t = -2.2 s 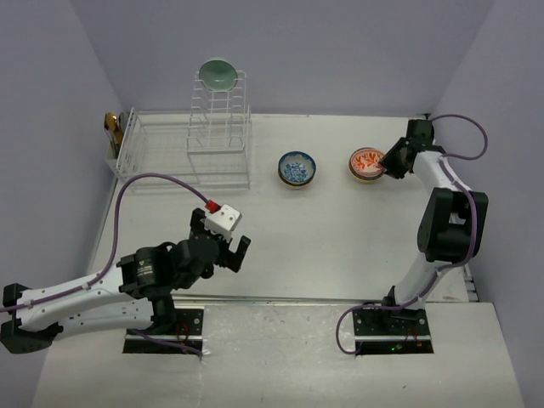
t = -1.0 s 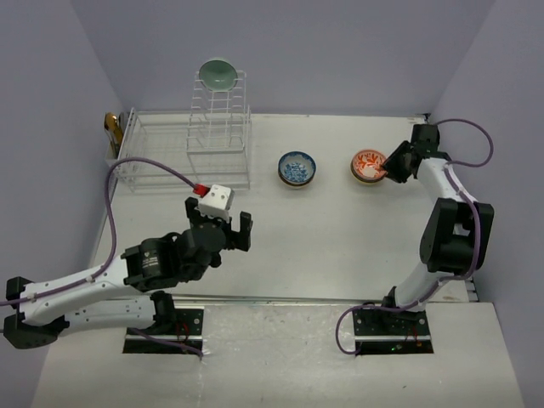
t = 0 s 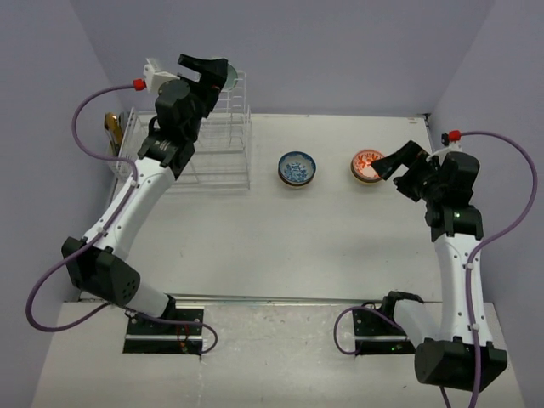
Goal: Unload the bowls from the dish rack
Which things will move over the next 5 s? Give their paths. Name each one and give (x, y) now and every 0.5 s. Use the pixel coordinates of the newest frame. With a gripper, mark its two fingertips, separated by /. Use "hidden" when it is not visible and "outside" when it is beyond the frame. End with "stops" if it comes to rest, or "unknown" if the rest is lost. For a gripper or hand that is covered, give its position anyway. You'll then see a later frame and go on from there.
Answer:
pale green bowl: (218, 76) (218, 76) (218, 76) (218, 74) (215, 64) (220, 44) (310, 89) (308, 209) (295, 247) (293, 247) (302, 224)
robot's left gripper: (212, 88)/(224, 61) (218, 81)/(222, 52) (217, 77)/(220, 52) (220, 59)/(220, 58) (218, 57)/(218, 56) (218, 26)/(218, 25) (323, 94)/(323, 94) (300, 254)/(301, 254) (292, 273)/(292, 273) (295, 269)/(295, 269) (283, 232)/(295, 264)
robot's right gripper: (374, 163)/(394, 177) (362, 180)/(381, 189) (361, 181)/(380, 189) (361, 182)/(380, 188) (361, 182)/(380, 188) (361, 182)/(380, 188) (372, 173)/(393, 181) (343, 186)/(363, 191) (304, 234)/(322, 232) (309, 245)/(309, 245) (316, 230)/(317, 230)

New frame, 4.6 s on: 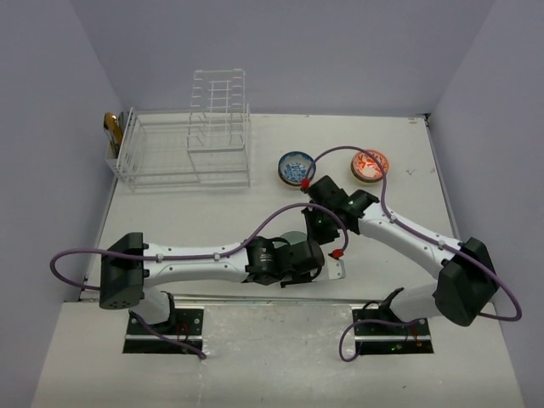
pale green bowl: (293, 247) (303, 220) (304, 159) (299, 159) (297, 164) (294, 162) (296, 164) stops
robot's left gripper: (295, 268)/(295, 269) (277, 228)/(293, 259) (210, 214)/(244, 229) (202, 225)/(235, 238) (205, 226)/(237, 240) (206, 227)/(238, 241) (207, 228)/(239, 243) (208, 229)/(239, 244) (205, 229)/(238, 242) (165, 213)/(199, 205) (137, 209)/(173, 199)
robot's right gripper: (309, 246)/(309, 246) (321, 221)/(321, 221) (322, 161)/(322, 161) (316, 163)/(316, 163) (313, 165)/(313, 165) (309, 162)/(311, 163) (307, 162)/(315, 163) (319, 163)/(323, 164) (322, 169)/(325, 169) (359, 159)/(386, 163) (385, 216)/(418, 221)

